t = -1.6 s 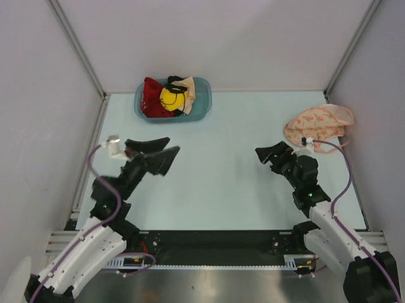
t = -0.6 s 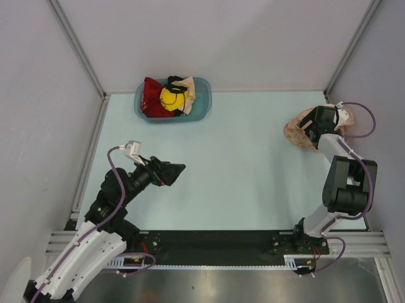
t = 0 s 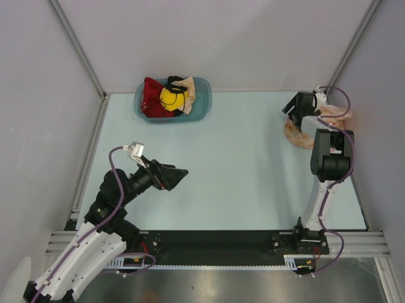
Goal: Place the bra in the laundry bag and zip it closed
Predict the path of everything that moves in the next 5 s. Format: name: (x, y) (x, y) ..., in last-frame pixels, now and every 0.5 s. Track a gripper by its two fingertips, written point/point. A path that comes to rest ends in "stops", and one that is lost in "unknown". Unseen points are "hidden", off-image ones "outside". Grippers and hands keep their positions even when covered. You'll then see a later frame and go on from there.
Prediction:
pink patterned laundry bag: (318, 127) (273, 142) (229, 156) (226, 173) (227, 177) (220, 176) (205, 173) (199, 176) stops
robot's left gripper: (176, 166)/(188, 170) (173, 172)/(184, 175) (172, 175)/(184, 177) (179, 176)/(189, 175) (182, 191)/(190, 186) (185, 185)/(186, 184) (165, 158)/(169, 156) (144, 114)/(160, 106) (161, 101)/(170, 96) (164, 100)/(171, 94) (166, 93)/(172, 88)
robot's right gripper: (289, 111)/(302, 121) (257, 103)/(257, 103) (270, 127)/(270, 127) (260, 167)/(273, 172) (234, 177)/(246, 178) (233, 174)/(244, 174) (212, 189)/(222, 188) (197, 183)/(212, 181) (223, 175)/(237, 175) stops

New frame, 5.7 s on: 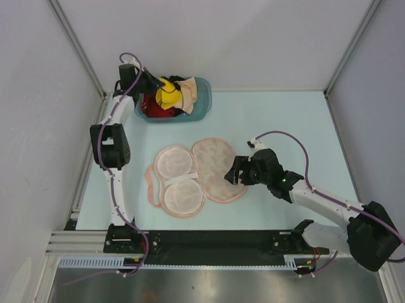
yellow bra with black straps: (168, 93) (173, 79) (201, 136) (225, 197) (230, 202) (228, 201) (229, 201) (231, 200) (229, 193) (223, 189) (217, 188)
robot's left gripper: (165, 84)/(165, 84) (159, 44)/(159, 44) (212, 132)/(212, 132) (227, 205)/(238, 223) (196, 181)/(212, 189) (196, 192)/(210, 194) (201, 194)/(211, 194) (208, 192)/(208, 192) (204, 175)/(204, 175) (194, 171)/(194, 171) (191, 176)/(191, 176)
robot's right gripper: (225, 177)/(239, 177) (230, 180)/(245, 180) (251, 174)/(266, 180) (263, 177)/(277, 185) (248, 201)/(262, 207) (248, 211)/(253, 212) (249, 211)/(253, 212) (249, 211)/(253, 212) (254, 198)/(257, 200) (249, 166)/(253, 167) (233, 200)/(246, 201)

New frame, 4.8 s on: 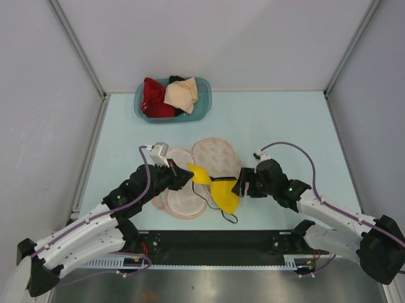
yellow bra with black straps: (218, 188) (215, 187) (206, 180) (200, 163) (193, 162) (193, 166) (193, 166) (193, 166) (192, 162) (190, 158) (186, 163)
robot's left gripper: (192, 172)/(192, 172) (189, 177)/(189, 177) (186, 181)/(186, 181) (199, 200)/(199, 200) (203, 191)/(216, 192) (168, 143)/(183, 140) (173, 150)/(189, 147) (176, 150)/(188, 149) (181, 149)/(181, 149) (169, 146)/(169, 146) (166, 155)/(166, 155)
robot's right gripper: (233, 189)/(247, 190) (228, 201)/(237, 202) (223, 179)/(223, 179) (208, 155)/(208, 155) (200, 155)/(200, 155) (200, 157)/(209, 154) (211, 164)/(224, 160) (200, 184)/(209, 181) (203, 177)/(203, 177) (206, 172)/(206, 172) (206, 174)/(206, 173)

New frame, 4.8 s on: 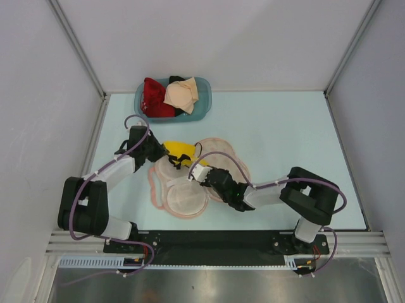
yellow bra with black straps: (187, 158) (185, 168) (185, 173) (185, 176) (186, 178) stops
robot's left gripper: (168, 151)/(168, 151) (168, 155)/(168, 155) (168, 159)/(168, 159) (168, 161)/(168, 161) (170, 163)/(170, 163) (170, 167)/(170, 167) (162, 171)/(172, 166) (156, 168)/(167, 162) (155, 173)/(165, 168) (164, 175)/(173, 172) (173, 178)/(183, 176)
robot's right gripper: (212, 167)/(212, 167) (204, 188)/(211, 174) (203, 192)/(222, 180) (205, 187)/(217, 188) (200, 189)/(211, 191) (203, 188)/(208, 188) (204, 188)/(207, 188) (206, 186)/(207, 187) (207, 183)/(210, 184) (208, 185)/(220, 186) (254, 173)/(267, 177)

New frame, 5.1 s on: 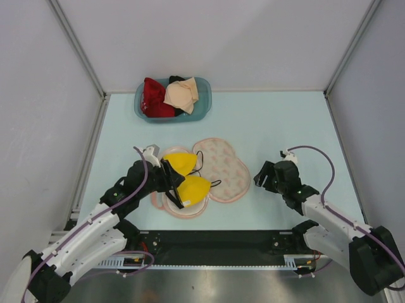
pink patterned laundry bag: (201, 177) (201, 177) (201, 177) (193, 176) (185, 179) (184, 179) (183, 179) stops
robot's left gripper: (174, 179)/(184, 178) (168, 179)/(179, 177) (177, 177)/(183, 176) (175, 183)/(180, 182) (175, 182)/(179, 181) (161, 180)/(167, 177) (159, 185)/(159, 185) (163, 184)/(163, 184) (154, 183)/(160, 179) (155, 188)/(160, 184) (159, 194)/(163, 191)
robot's right gripper: (255, 178)/(268, 182) (246, 175)/(255, 177) (247, 176)/(248, 176) (224, 164)/(224, 164) (193, 183)/(193, 183) (192, 180)/(192, 180) (184, 179)/(184, 179) (166, 199)/(166, 199) (167, 195)/(167, 195) (169, 193)/(169, 193) (169, 192)/(169, 192)

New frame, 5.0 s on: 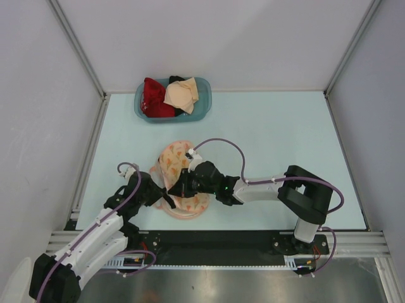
robot's left gripper: (159, 194)/(163, 191) (163, 189)/(163, 189) (172, 189)/(172, 189) (167, 192)/(171, 189) (157, 193)/(162, 189) (145, 186)/(153, 179) (150, 183)/(166, 173) (153, 191)/(169, 181) (156, 187)/(160, 185) (158, 186)/(158, 186) (158, 182)/(160, 181)
robot's right gripper: (169, 192)/(169, 192) (169, 192)/(169, 192) (169, 192)/(169, 192) (169, 192)/(169, 192) (169, 192)/(169, 192) (162, 202)/(163, 202) (173, 198)/(186, 192) (207, 184)/(218, 182) (197, 184)/(206, 183) (188, 184)/(193, 186) (192, 191)/(192, 191)

